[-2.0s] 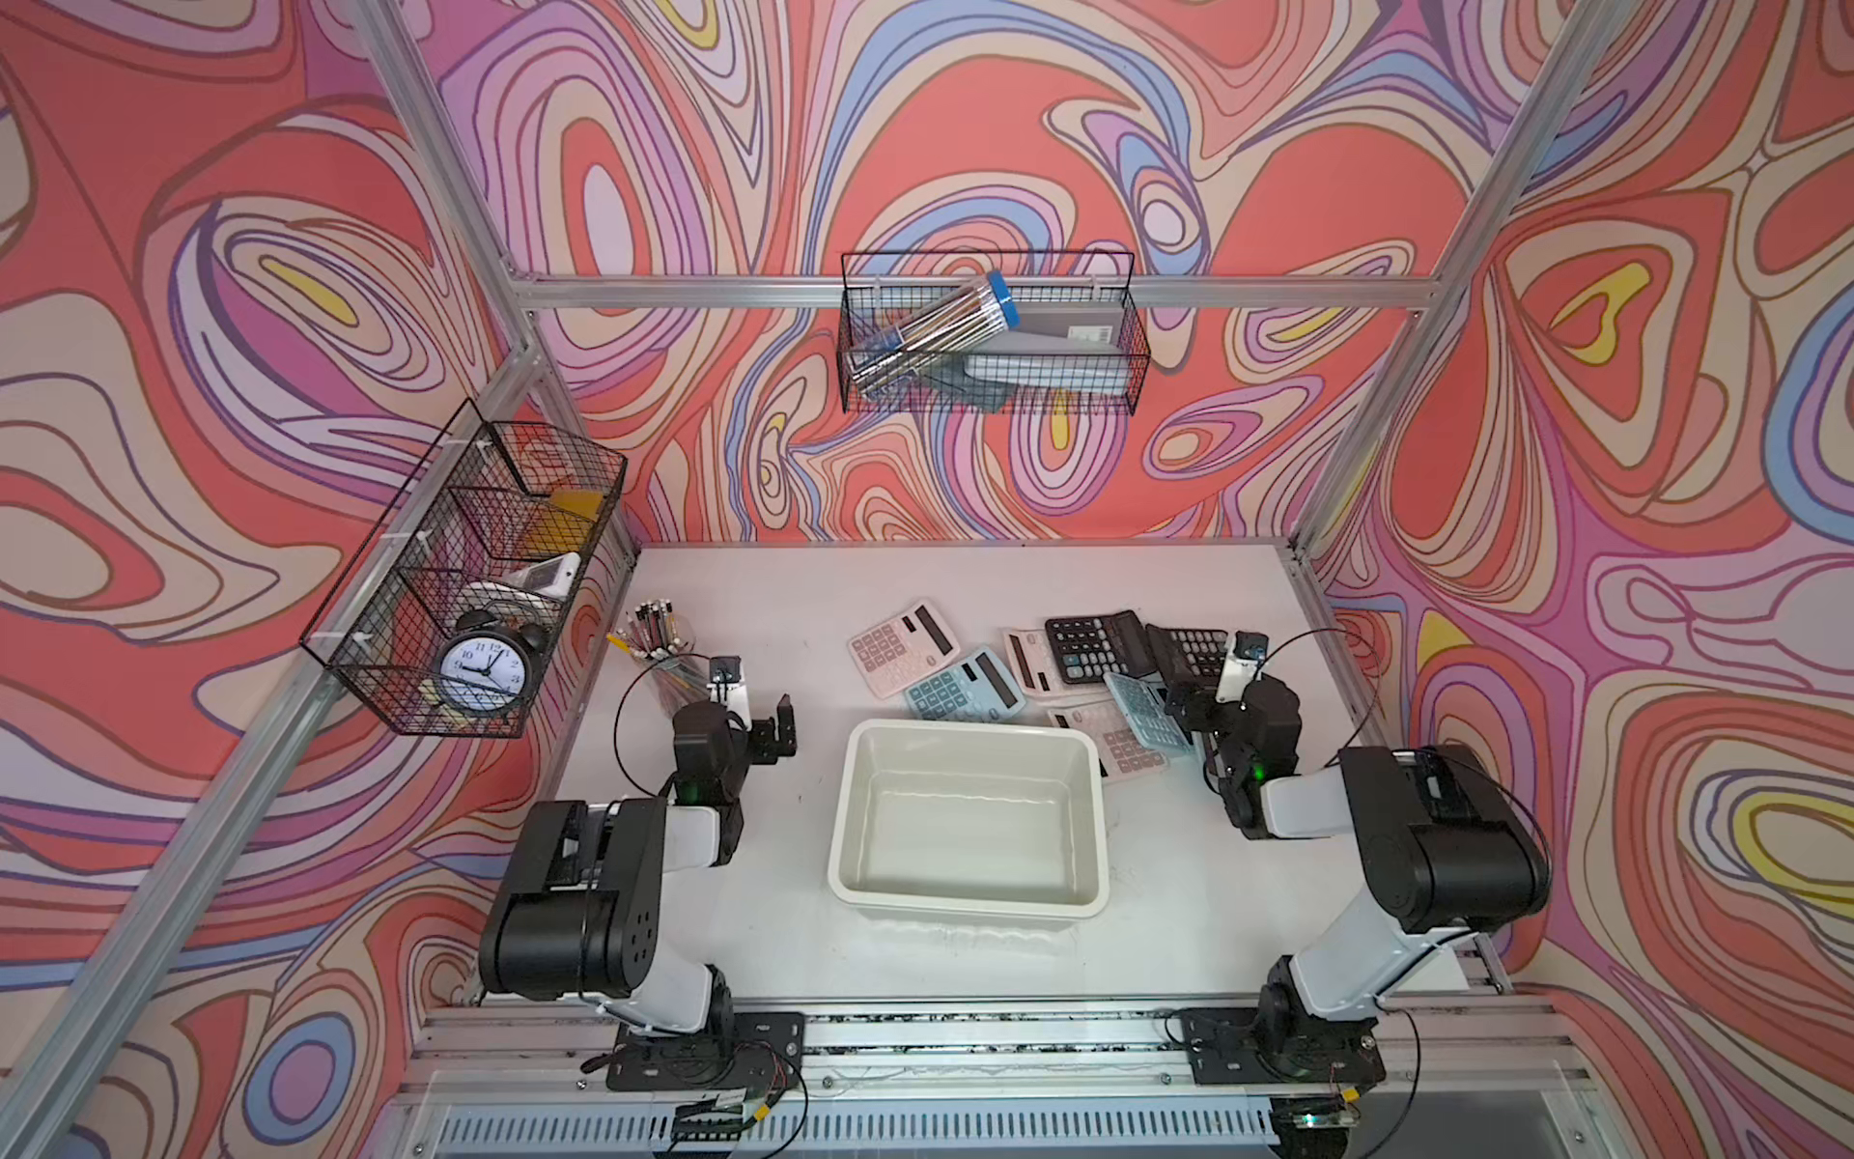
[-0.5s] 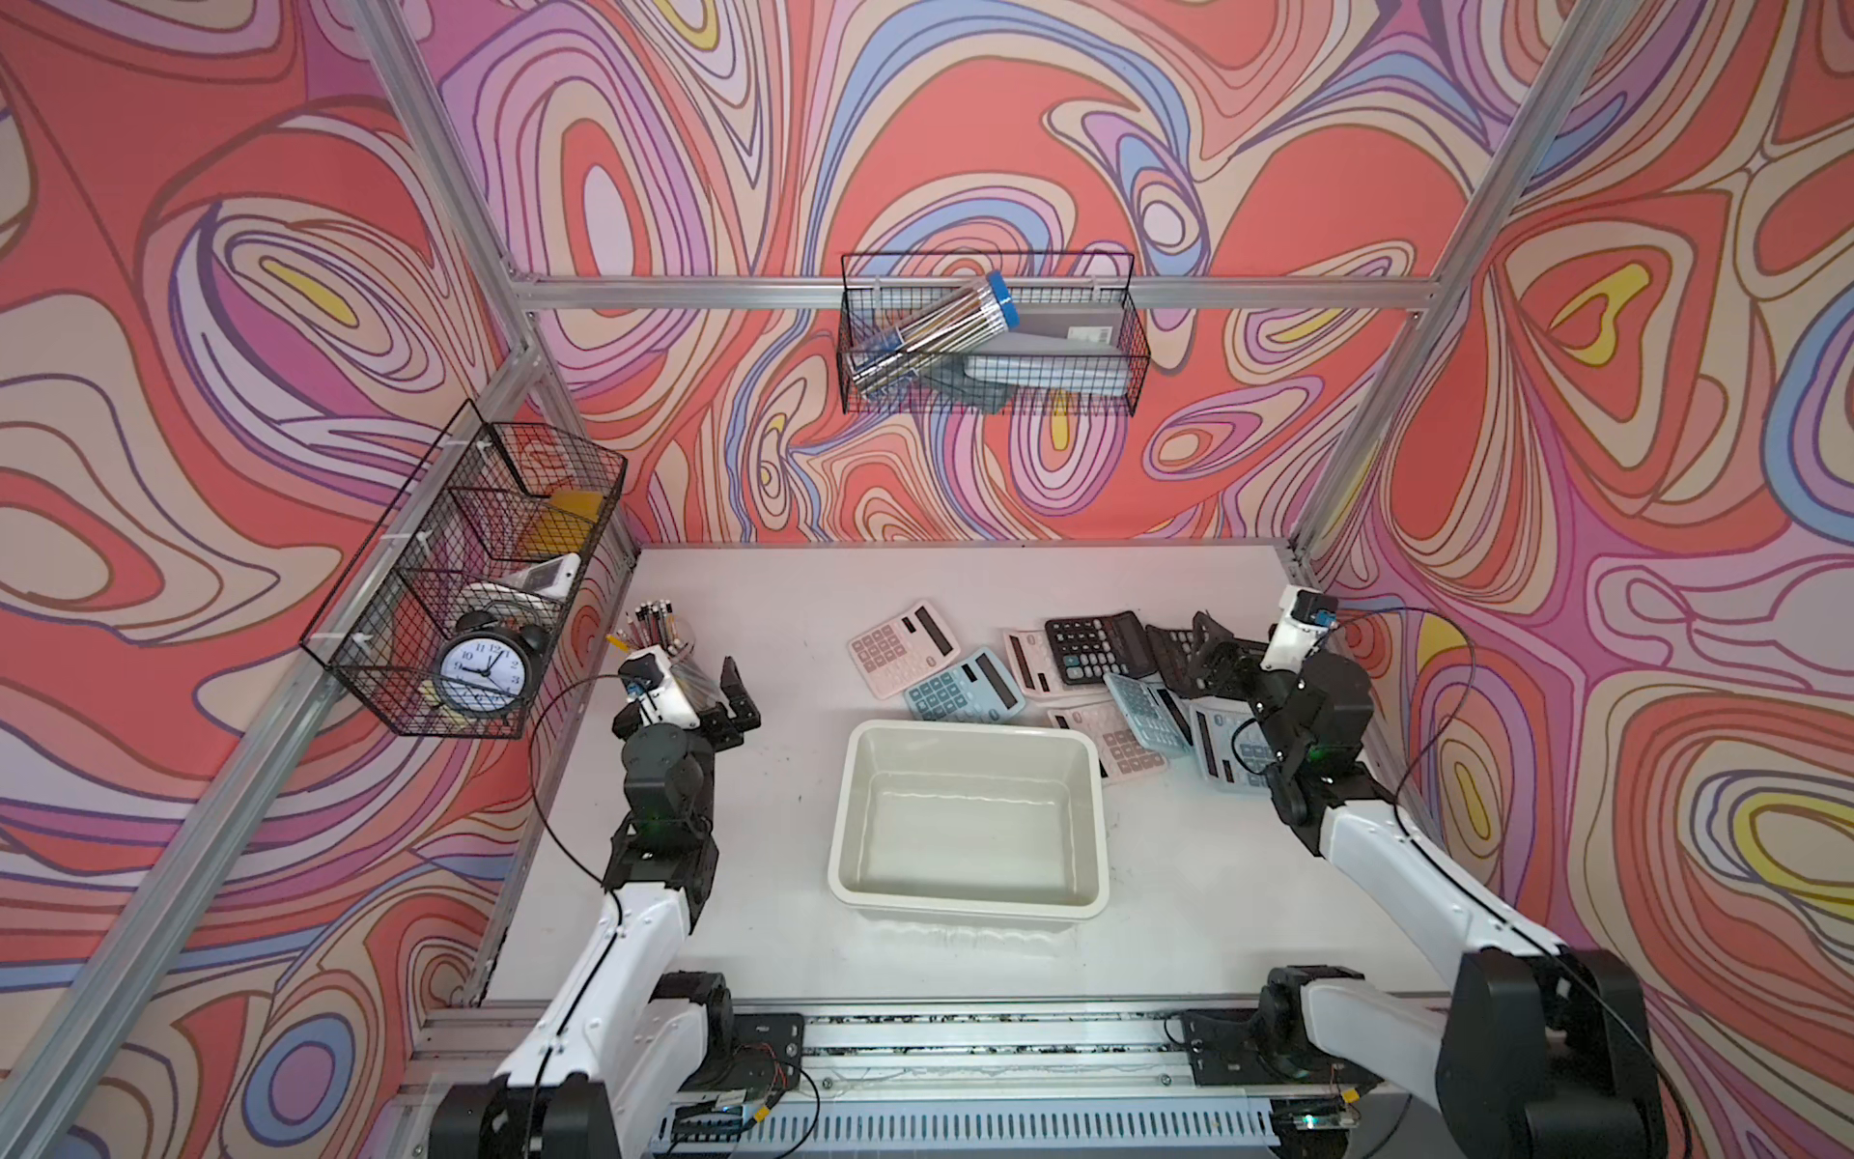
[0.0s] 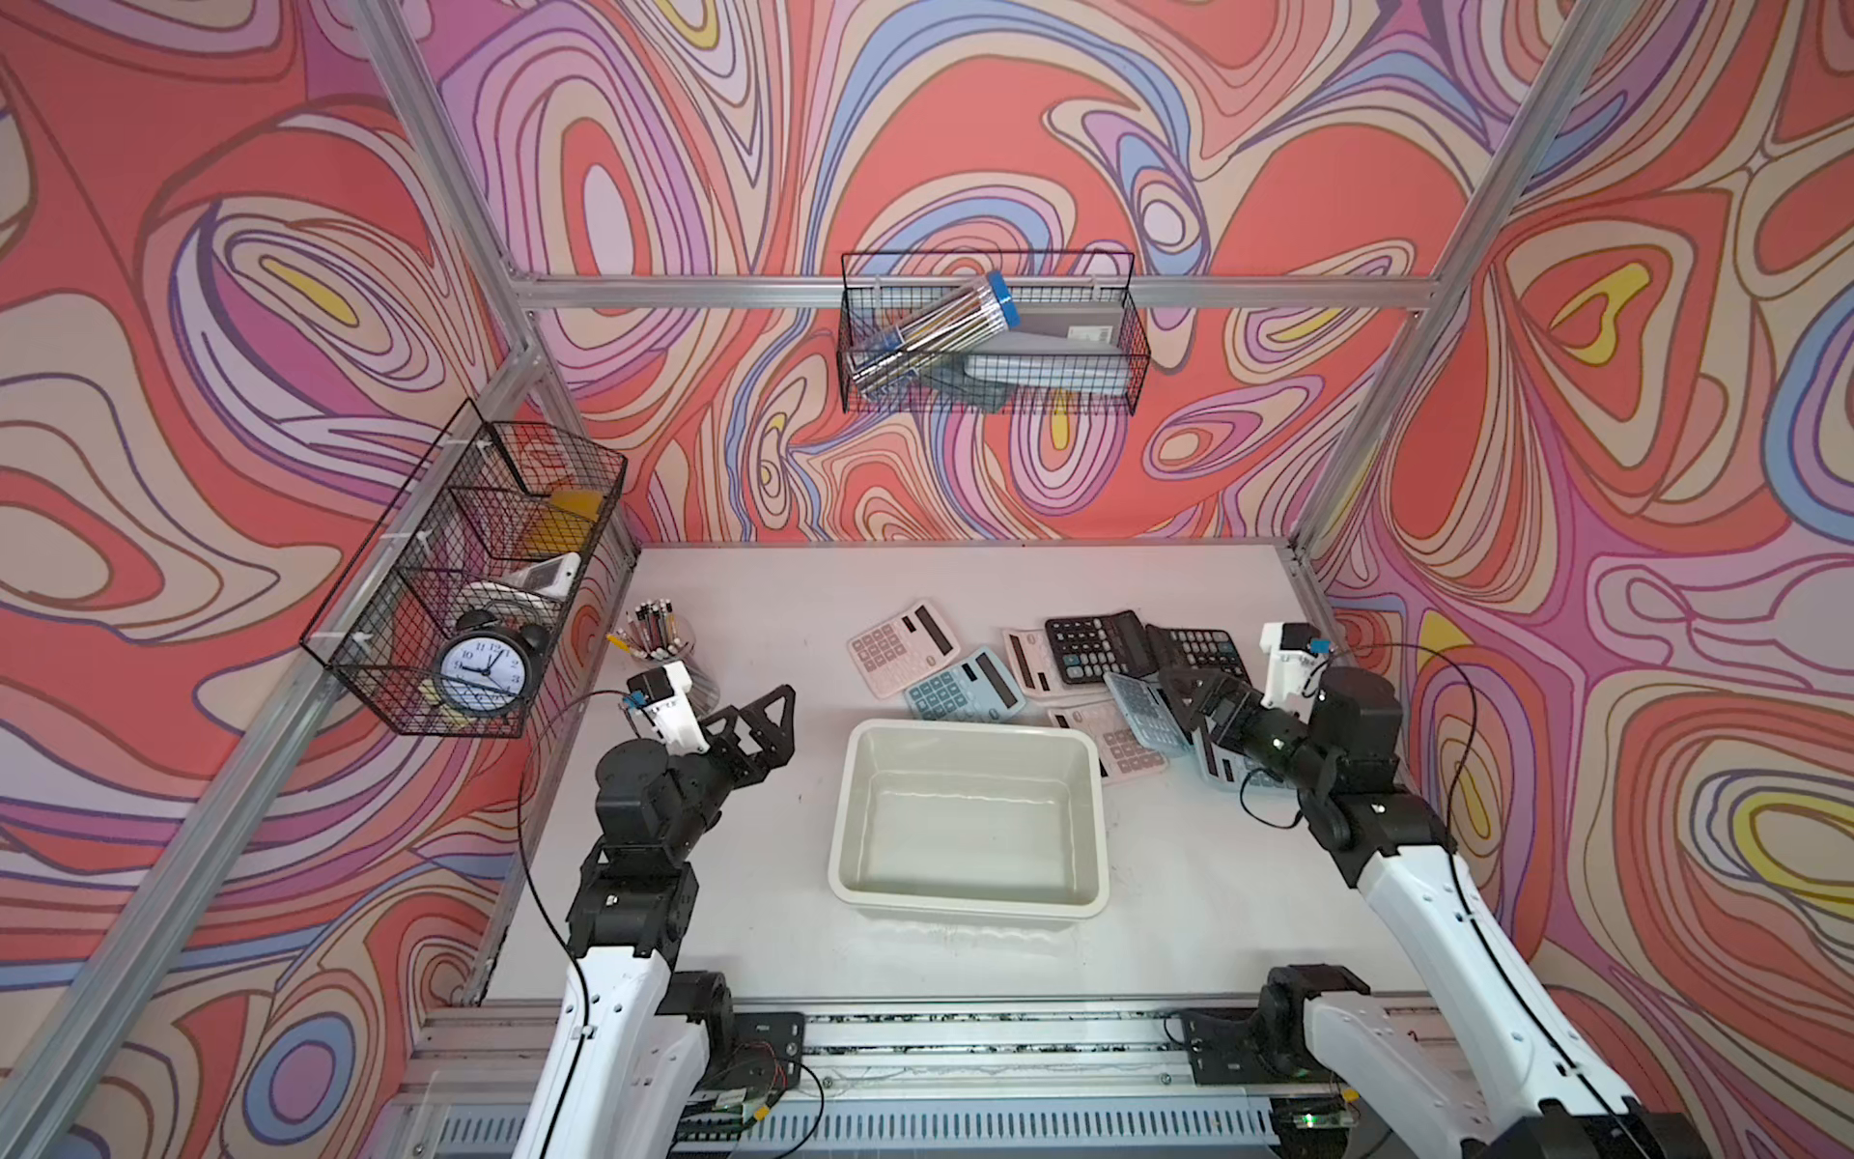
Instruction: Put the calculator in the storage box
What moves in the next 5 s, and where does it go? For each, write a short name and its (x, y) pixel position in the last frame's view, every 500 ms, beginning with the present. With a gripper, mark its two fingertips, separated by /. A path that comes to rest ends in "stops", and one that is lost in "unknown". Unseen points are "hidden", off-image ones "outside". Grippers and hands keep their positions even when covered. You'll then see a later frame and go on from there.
white plastic storage box: (970, 820) (970, 820) (924, 834) (895, 801) (878, 781) stops
robot's left gripper: (738, 712)/(791, 692) (807, 783)/(838, 745) (815, 807)/(853, 774) (789, 775)/(832, 739) (764, 741)/(807, 698) (687, 818)/(739, 753) (710, 892)/(760, 819) (766, 892)/(803, 817) (774, 839)/(805, 766) (728, 754)/(767, 687) (737, 845)/(779, 774)
robot's right gripper: (1161, 675)/(1208, 696) (1070, 759)/(1099, 777) (1016, 800)/(1046, 811) (974, 758)/(1004, 770) (953, 733)/(988, 742) (968, 686)/(1014, 684) (933, 663)/(975, 659) (933, 681)/(973, 677) (945, 705)/(983, 701) (957, 731)/(995, 728) (947, 722)/(982, 718)

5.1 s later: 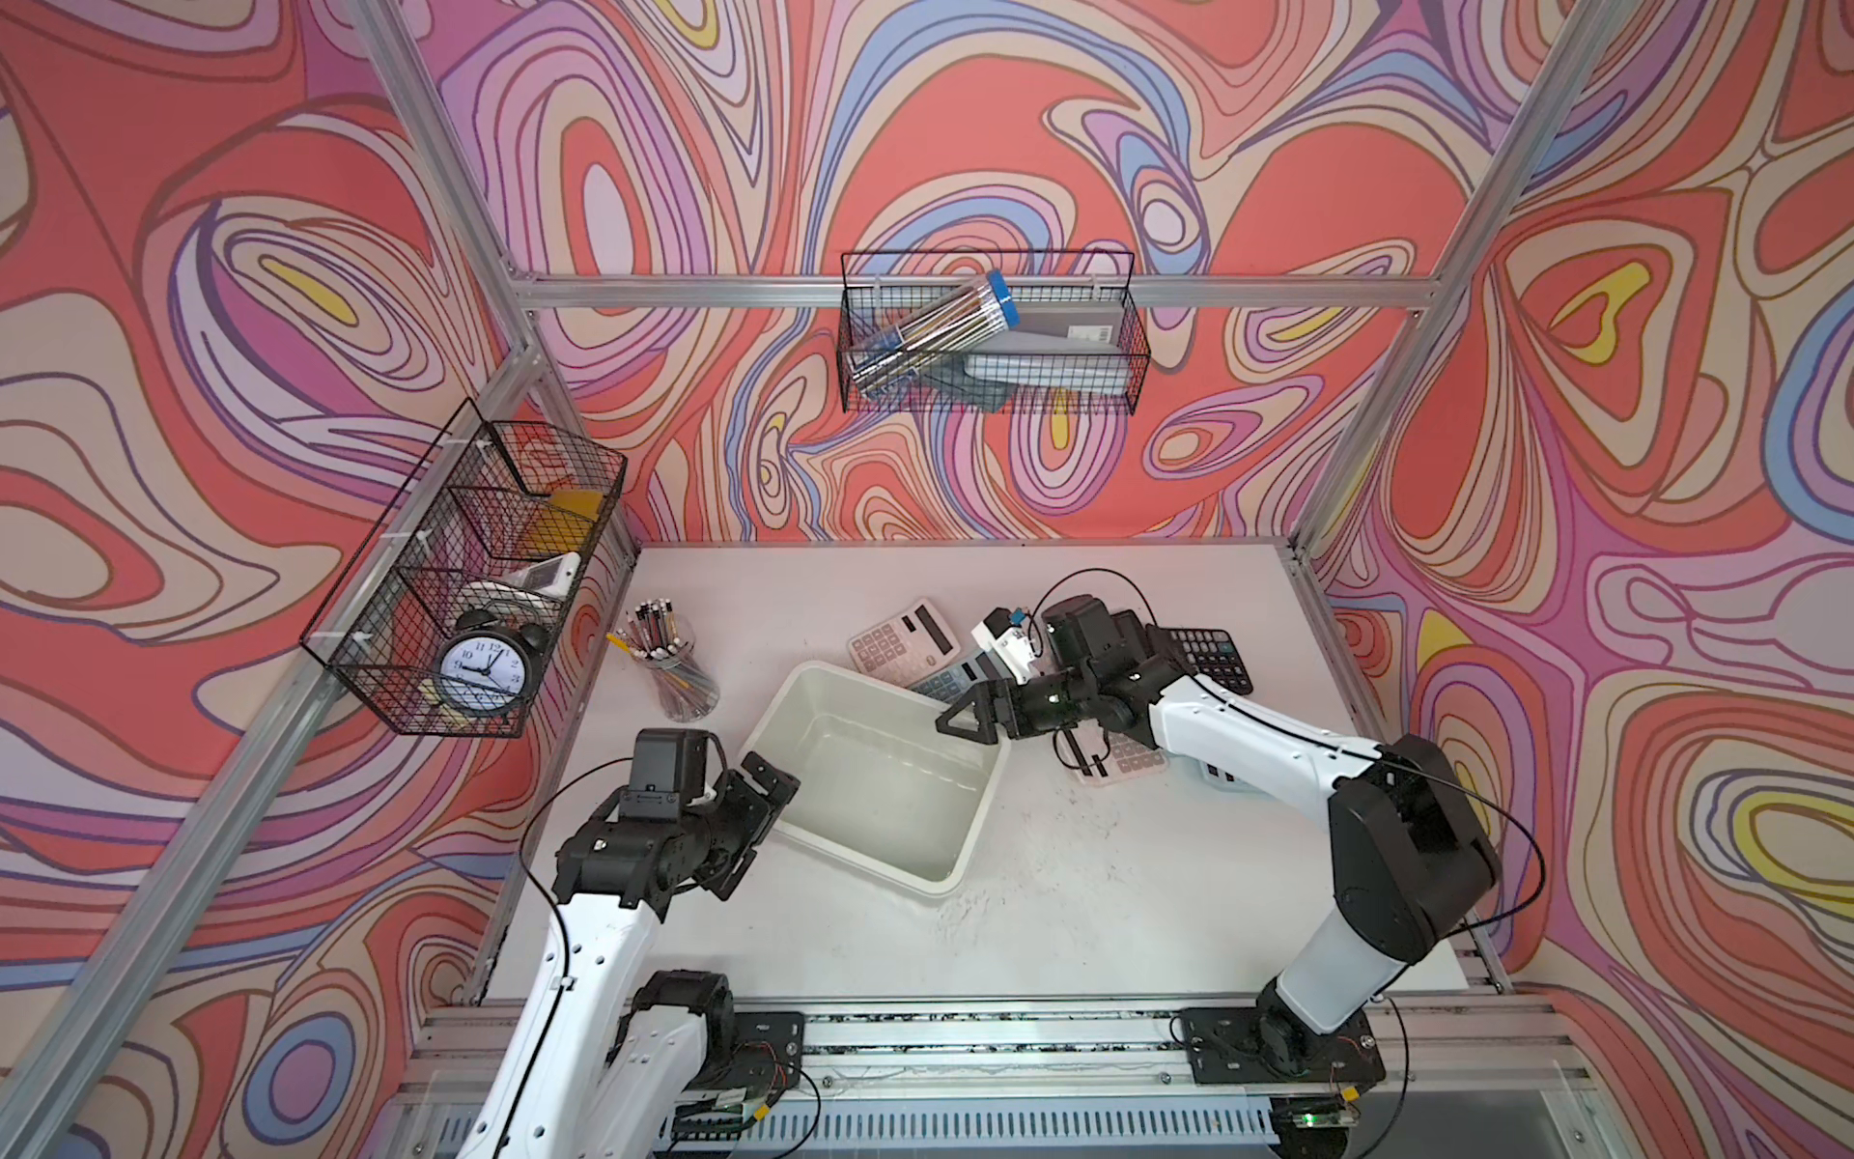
white plastic storage box: (878, 777) (869, 771) (860, 765) (852, 759) (852, 759) (852, 759) (852, 756) (834, 748) stops
light blue calculator: (965, 693) (965, 693) (965, 693) (965, 693) (962, 697) (959, 701) (953, 704) (965, 693) (994, 639) (916, 606) (844, 672)
robot's left gripper: (754, 853)/(797, 783) (747, 780)/(793, 716) (715, 743)/(766, 686) (711, 774)/(764, 718) (712, 784)/(765, 728) (698, 779)/(754, 723) (700, 741)/(756, 689) (679, 724)/(735, 671) (658, 726)/(717, 668) (701, 759)/(752, 707) (705, 771)/(754, 721)
robot's right gripper: (938, 727)/(972, 723) (910, 747)/(942, 742) (1005, 655)/(1038, 660) (1013, 688)/(1034, 692) (999, 691)/(1015, 696) (985, 702)/(1001, 706) (988, 714)/(994, 715) (1003, 703)/(1009, 704) (1043, 648)/(1049, 649) (987, 606)/(993, 606) (889, 675)/(895, 674)

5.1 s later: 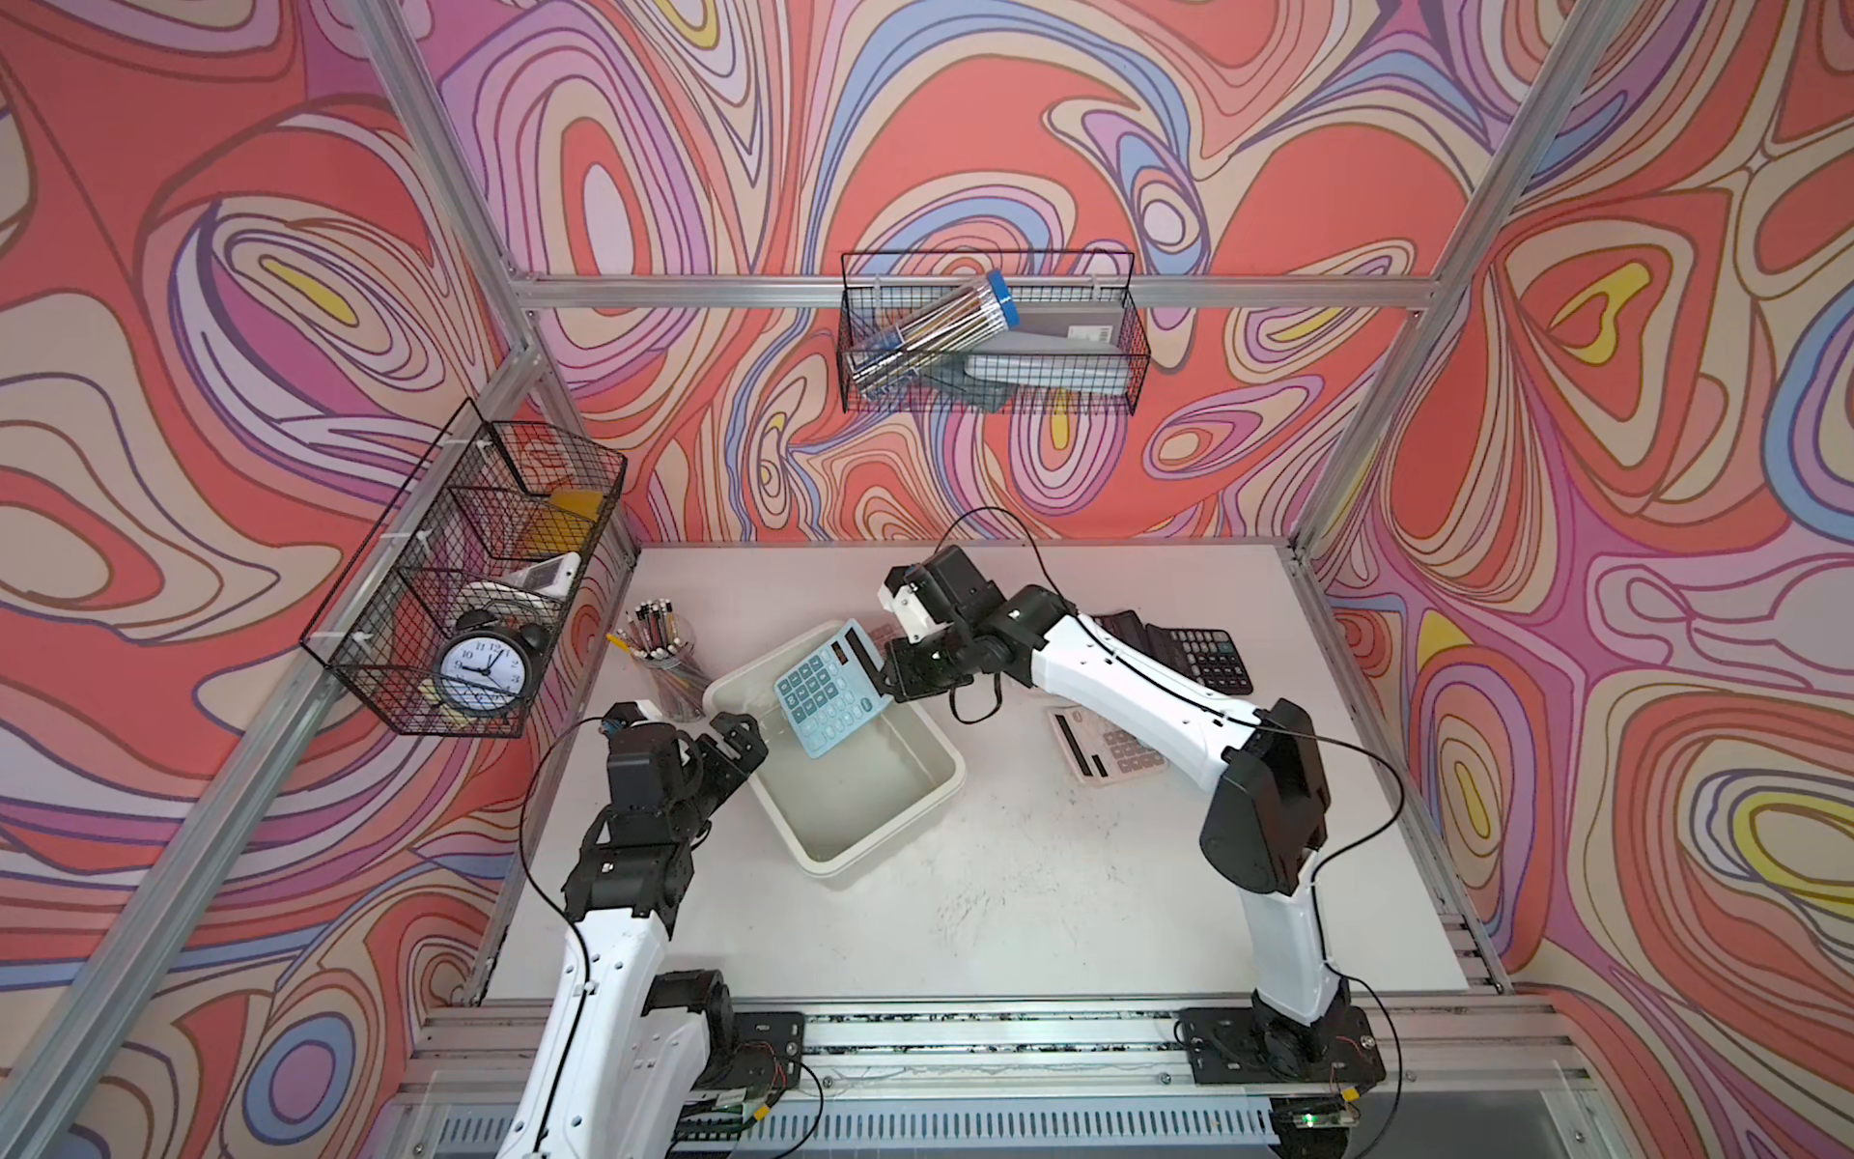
light blue calculator: (831, 690) (811, 730) (814, 738) (817, 746) stops
pink calculator: hidden hidden hidden hidden (904, 646) (905, 645) (906, 644) (912, 644) (939, 649) (965, 654) (941, 681)
robot's right gripper: (880, 685)/(886, 683) (854, 721)/(861, 719) (842, 720)/(858, 715) (844, 695)/(877, 685) (930, 679)/(966, 675) (947, 656)/(979, 663) (941, 644)/(963, 652) (942, 655)/(948, 657) (964, 661)/(970, 663) (1009, 665)/(1016, 666) (1054, 646)/(1061, 647)

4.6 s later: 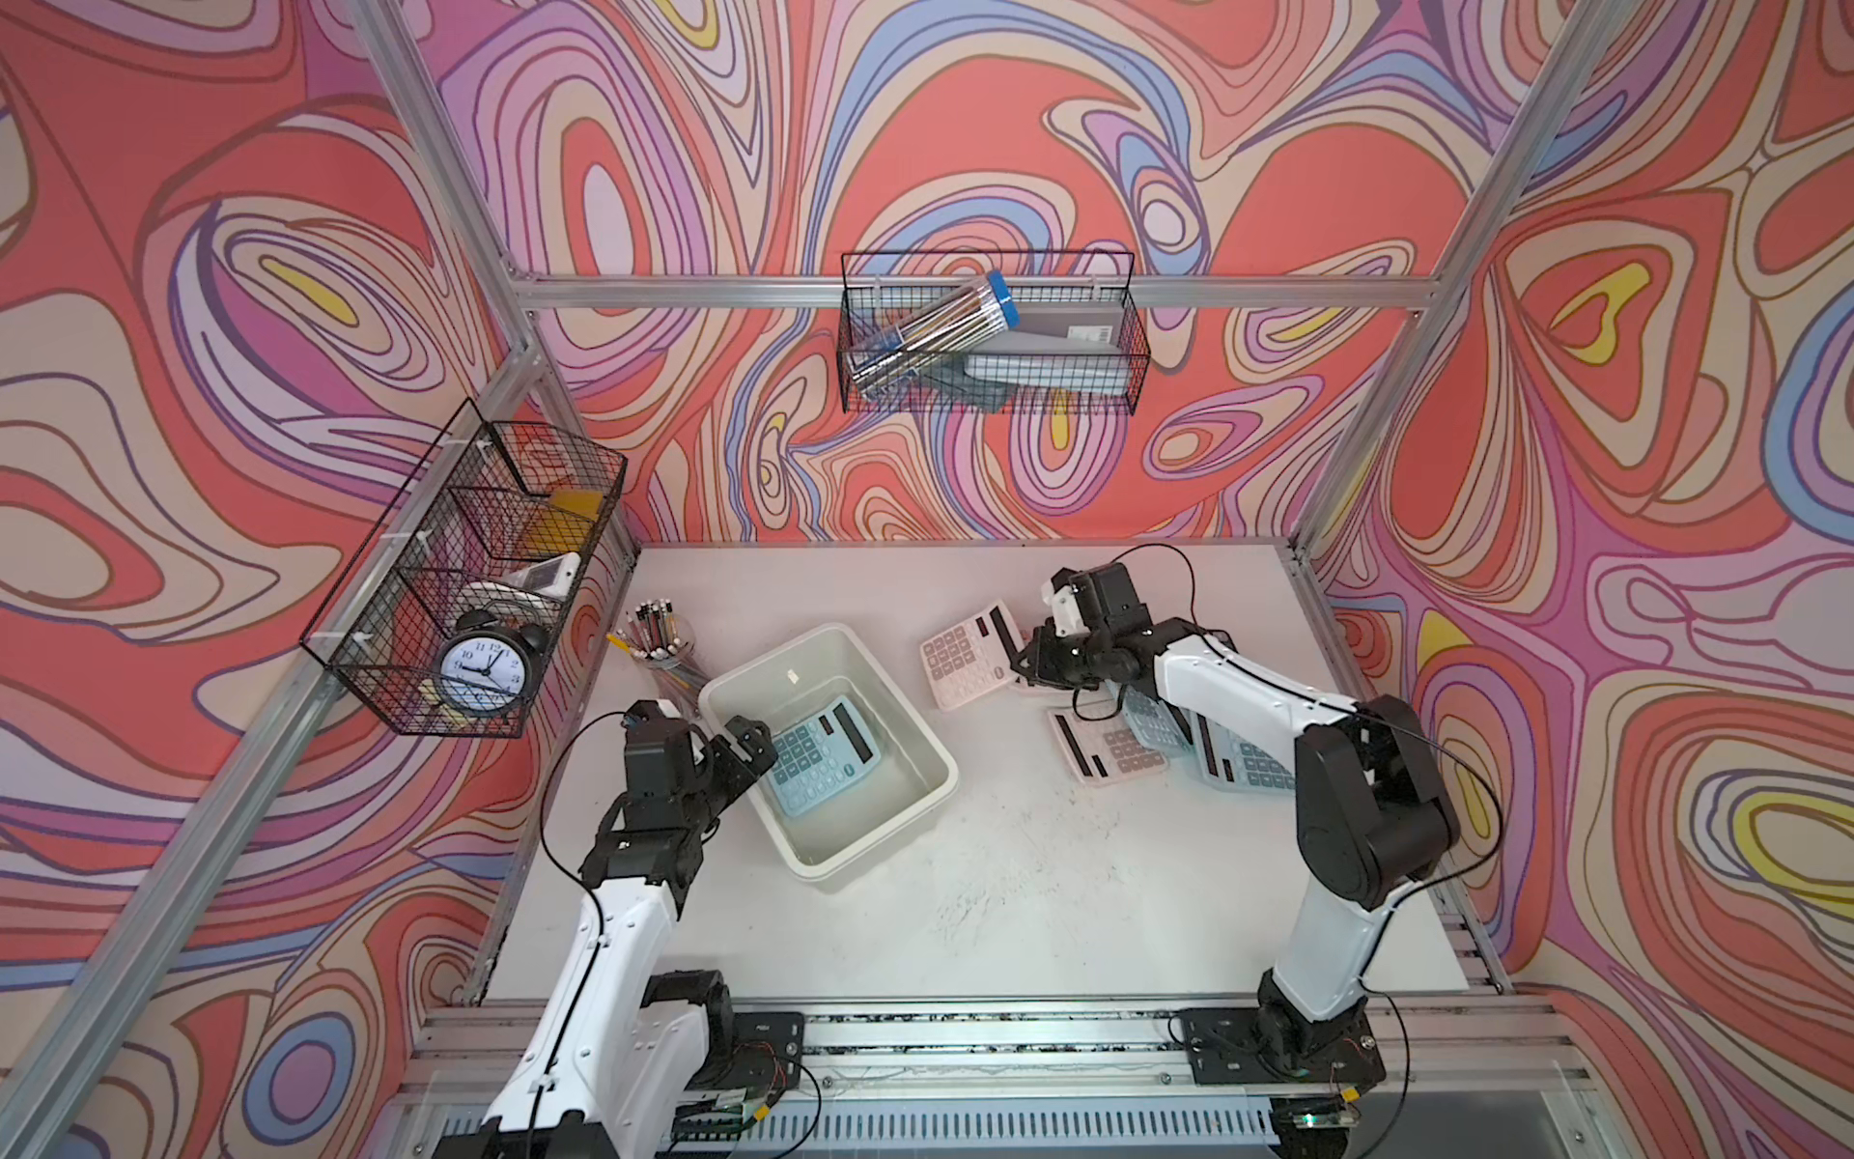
white plastic storage box: (829, 753) (829, 753) (829, 753) (830, 755) (834, 758) (839, 764) (840, 765) (842, 765) (857, 760) (882, 755) (889, 753)
light blue calculator: (820, 753) (820, 753) (820, 753) (822, 754) (827, 756) (831, 756) (831, 756) (833, 754) (846, 750) (870, 746) (877, 743)
pink calculator: (970, 655) (934, 687) (897, 719) (867, 756) (847, 800) (845, 815) (848, 819) (853, 818) (863, 814) (878, 811) (882, 809)
robot's left gripper: (714, 775)/(764, 728) (735, 762)/(785, 720) (737, 760)/(788, 719) (736, 758)/(787, 717) (733, 758)/(785, 717) (730, 758)/(782, 716) (730, 758)/(782, 716) (737, 763)/(790, 722) (766, 763)/(819, 726) (799, 752)/(855, 722) (812, 747)/(872, 723)
robot's right gripper: (1015, 664)/(1023, 665) (1058, 643)/(1066, 644) (962, 699)/(969, 698) (916, 751)/(924, 749) (892, 795)/(900, 791) (892, 805)/(909, 797) (889, 804)/(912, 792) (908, 756)/(952, 737) (961, 747)/(1002, 737) (975, 735)/(1015, 729) (977, 722)/(1012, 720)

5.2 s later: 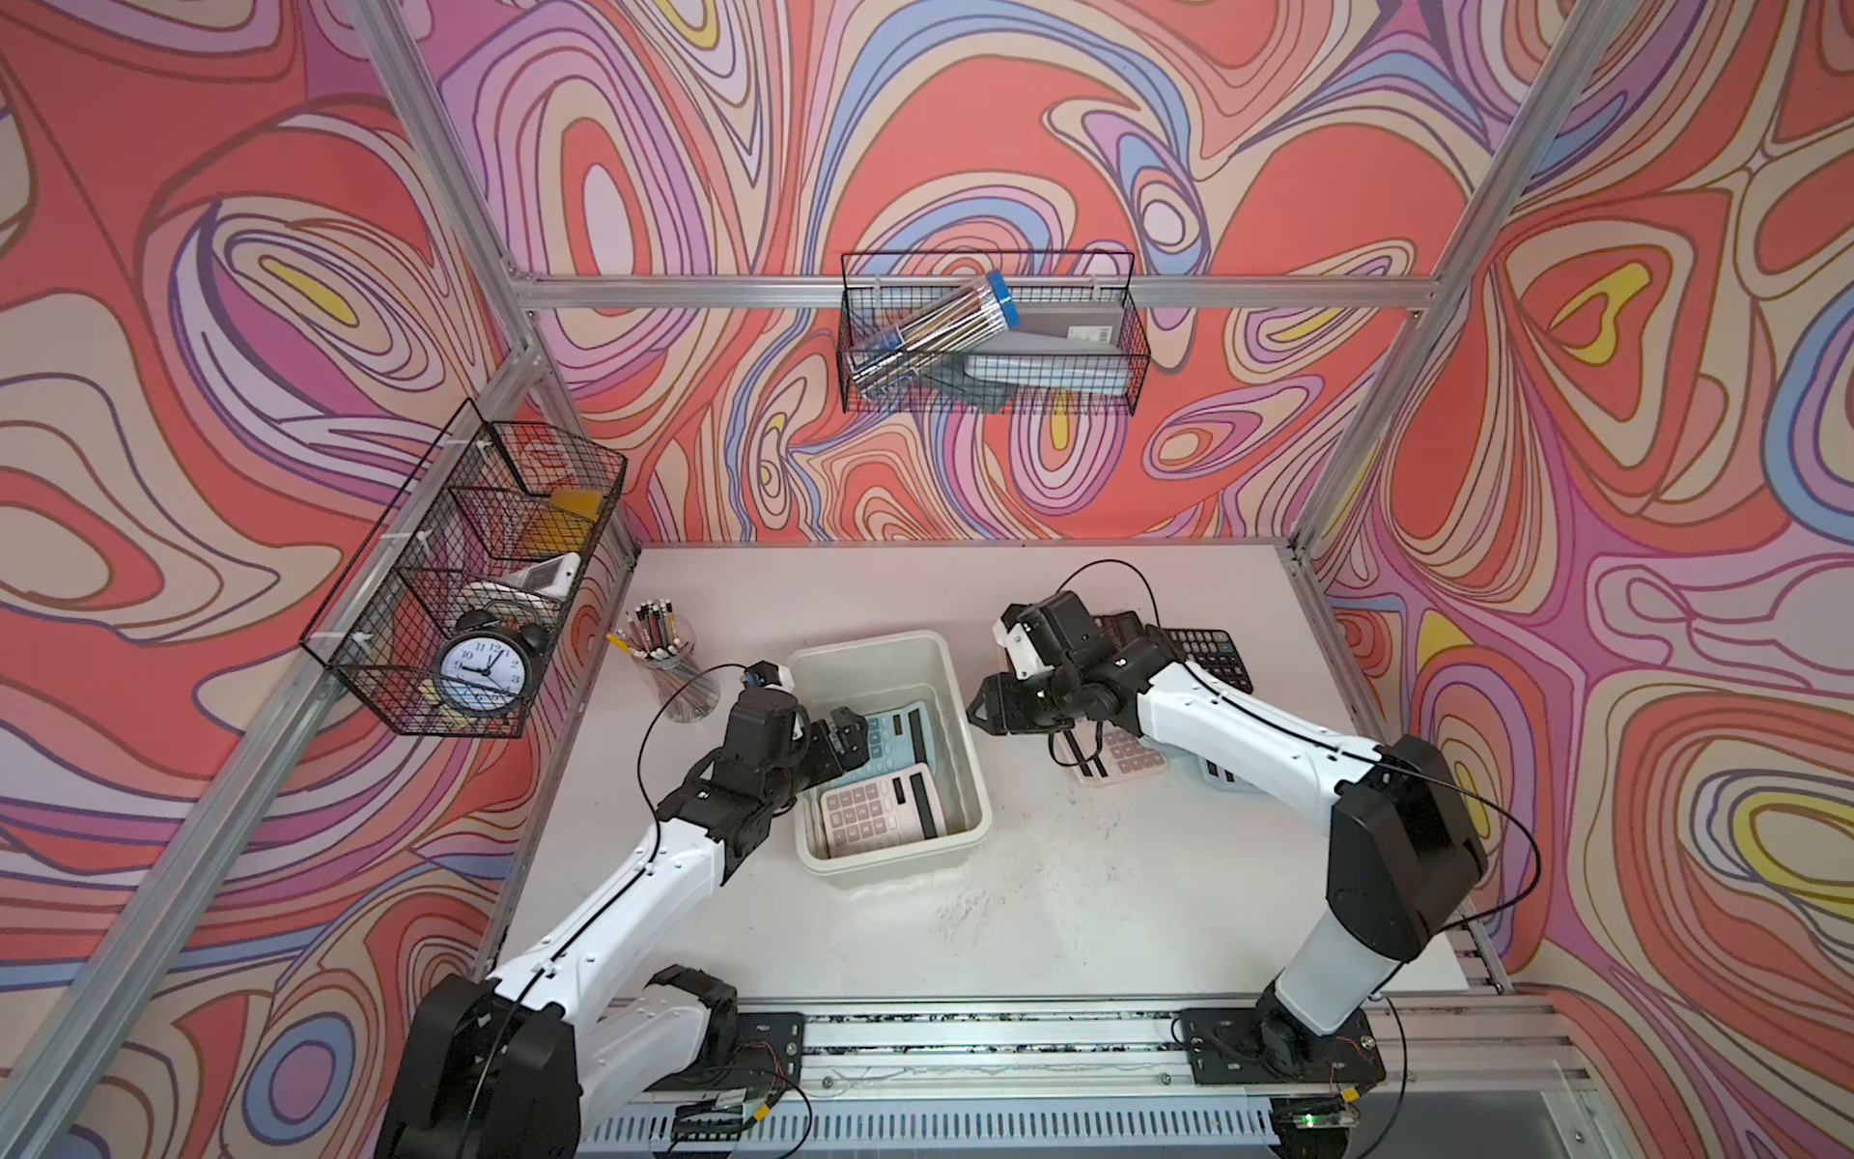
light blue calculator: (1150, 713) (1150, 713) (1150, 713) (1150, 713) (1150, 713) (1150, 713) (1150, 713) (1154, 719) (1155, 721) (1126, 724) (1076, 686)
robot's left gripper: (806, 748)/(867, 724) (801, 738)/(863, 712) (786, 726)/(851, 696) (822, 677)/(889, 650) (952, 650)/(1018, 627) (1063, 665)/(1109, 646) (1112, 689)/(1149, 668) (1124, 710)/(1154, 692) (1138, 706)/(1144, 702) (1107, 706)/(1116, 703) (1059, 661)/(1069, 660)
robot's right gripper: (967, 716)/(999, 716) (960, 686)/(987, 689) (991, 685)/(1026, 689) (1088, 683)/(1132, 691) (1150, 697)/(1225, 725) (1201, 697)/(1277, 737) stops

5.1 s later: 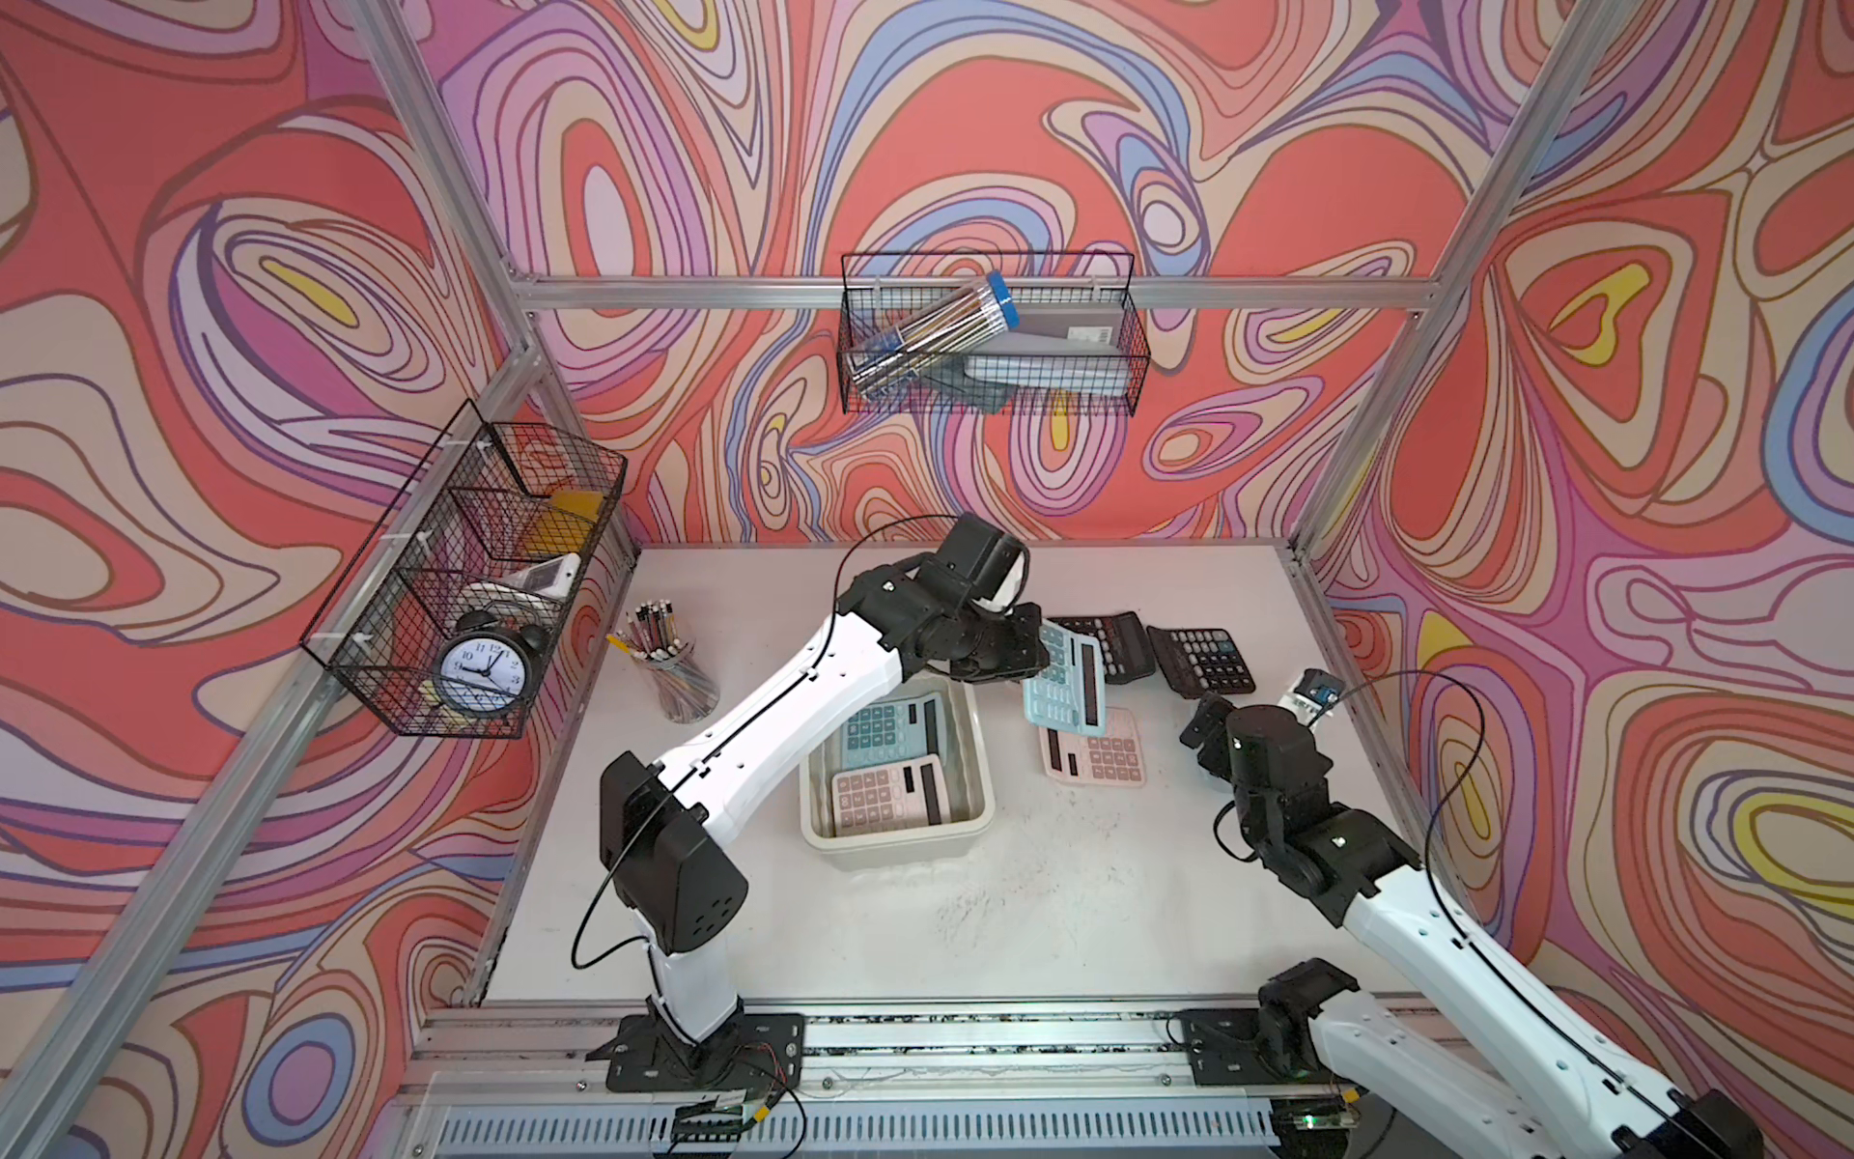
white plastic storage box: (895, 739) (895, 739) (895, 739) (895, 739) (894, 738) (892, 733) (892, 733) (892, 733) (897, 729) (909, 702) (910, 691)
light blue calculator: (889, 730) (884, 730) (884, 730) (888, 730) (890, 728) (882, 721) (881, 721) (881, 721) (885, 717) (896, 693) (900, 682)
pink calculator: (889, 794) (889, 794) (889, 794) (892, 791) (897, 787) (904, 785) (904, 785) (904, 785) (910, 781) (917, 752) (921, 740)
light blue calculator: (1066, 678) (956, 650) (910, 699) (901, 714) (899, 716) (884, 715) (884, 713) (884, 713) (890, 711) (899, 687) (903, 677)
robot's left gripper: (1038, 661)/(1047, 659) (914, 632)/(923, 629) (879, 691)/(887, 688) (875, 701)/(883, 697) (880, 696)/(889, 692) (853, 695)/(879, 684) (803, 678)/(870, 652) (773, 770)/(840, 742) (809, 772)/(842, 756) (829, 728)/(841, 723) (815, 702)/(843, 694)
robot's right gripper: (1209, 698)/(1283, 740) (1184, 704)/(1257, 741) (1164, 709)/(1236, 741) (1158, 710)/(1230, 741) (1149, 715)/(1221, 744) (1143, 714)/(1214, 741) (1129, 711)/(1198, 733) (1102, 727)/(1168, 741) stops

